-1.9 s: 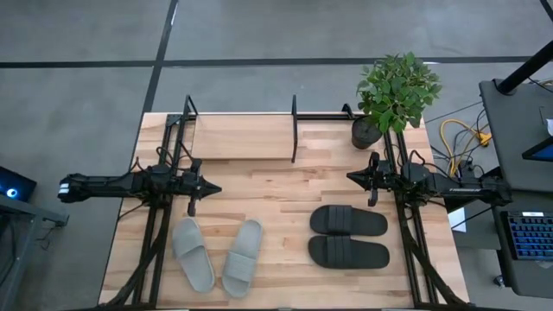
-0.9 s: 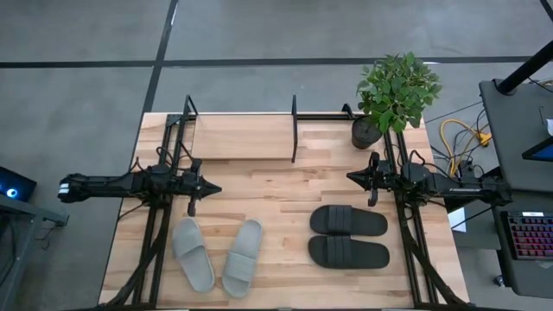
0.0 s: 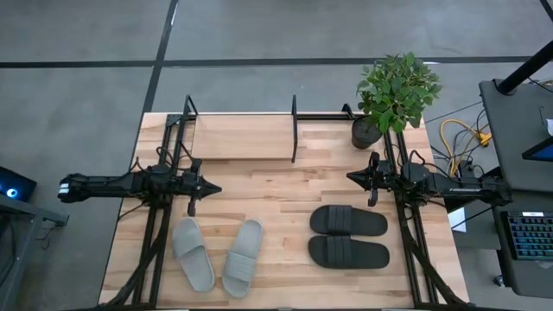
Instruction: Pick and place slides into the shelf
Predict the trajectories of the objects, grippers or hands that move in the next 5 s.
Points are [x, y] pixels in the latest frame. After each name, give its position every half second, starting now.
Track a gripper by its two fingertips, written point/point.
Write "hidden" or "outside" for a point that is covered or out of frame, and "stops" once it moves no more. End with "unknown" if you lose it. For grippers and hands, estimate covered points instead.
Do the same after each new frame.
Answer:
robot's left gripper: [221, 191]/[221, 191] [222, 188]/[222, 188] [220, 184]/[220, 184] [216, 177]/[216, 177] [235, 176]/[233, 186] [238, 171]/[235, 185] [237, 174]/[233, 186] [239, 180]/[235, 191] [242, 202]/[239, 209] [222, 214]/[224, 221] [197, 224]/[202, 231]
robot's right gripper: [346, 175]/[346, 175] [346, 175]/[346, 175] [347, 173]/[347, 173] [356, 177]/[356, 177] [349, 186]/[348, 184] [342, 193]/[338, 184] [314, 197]/[312, 190] [312, 200]/[311, 193] stops

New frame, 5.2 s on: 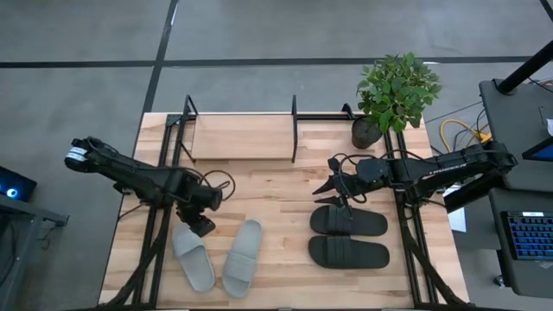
light grey slide sandal: [193, 255] [193, 255] [193, 255] [193, 255] [193, 255] [196, 253] [199, 249] [204, 242] [220, 224] [236, 205] [246, 181]
robot's left gripper: [194, 228]/[200, 235] [196, 240]/[201, 250] [195, 247]/[200, 257] [195, 249]/[200, 259] [190, 242]/[194, 252] [187, 241]/[189, 245] [189, 242]/[189, 242] [202, 229]/[202, 229] [222, 207]/[222, 207] [238, 187]/[238, 187] [245, 158]/[245, 158]

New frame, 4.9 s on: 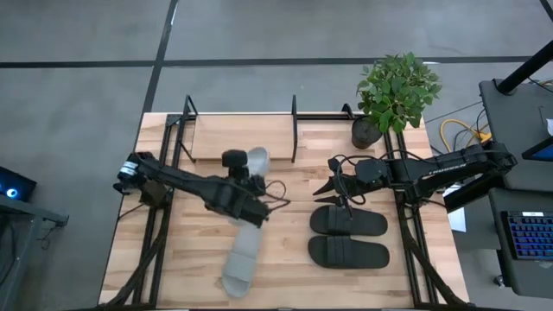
light grey slide sandal: [248, 187] [239, 154] [239, 148] [234, 146] [226, 147] [219, 144] [217, 144] [214, 143] [213, 138] [211, 136] [207, 135]
robot's left gripper: [246, 165]/[246, 165] [232, 134]/[232, 134] [232, 129]/[232, 129] [228, 129]/[228, 129] [221, 130]/[221, 130] [217, 130]/[217, 130] [218, 127]/[218, 127] [217, 127]/[217, 127] [213, 117]/[213, 117] [211, 119]/[211, 119] [205, 118]/[205, 118]

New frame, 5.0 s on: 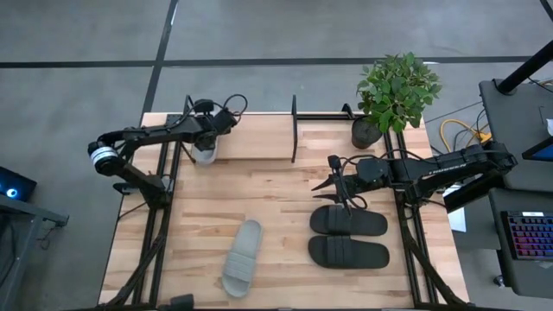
robot's left gripper: [206, 118]/[206, 118] [203, 117]/[203, 117] [205, 121]/[205, 121] [205, 120]/[205, 121] [207, 119]/[206, 125] [206, 119]/[205, 129] [208, 123]/[207, 133] [209, 128]/[209, 138] [232, 139]/[233, 151] [241, 162]/[241, 173] [240, 191]/[239, 199]

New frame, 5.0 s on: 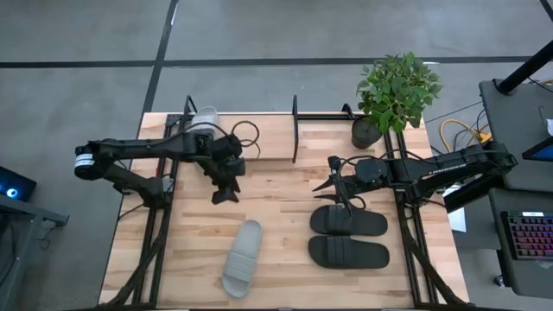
light grey slide sandal: [242, 258] [242, 258] [242, 258] [242, 258] [242, 258] [242, 258] [243, 247] [244, 229] [247, 184] [251, 157] [254, 148]
robot's left gripper: [240, 193]/[238, 201] [236, 216]/[236, 224] [237, 235]/[235, 245] [238, 246]/[237, 256] [239, 254]/[237, 263] [236, 260]/[235, 269] [234, 265]/[234, 265] [238, 245]/[238, 245] [248, 196]/[248, 196] [258, 166]/[258, 166] [262, 161]/[262, 161]
robot's right gripper: [313, 196]/[312, 192] [313, 196]/[312, 192] [313, 196]/[312, 192] [313, 196]/[312, 192] [313, 196]/[312, 192] [313, 196]/[312, 192] [313, 196]/[312, 192] [313, 195]/[312, 191] [311, 186]/[310, 181] [308, 182]/[308, 178] [307, 177]/[308, 169]

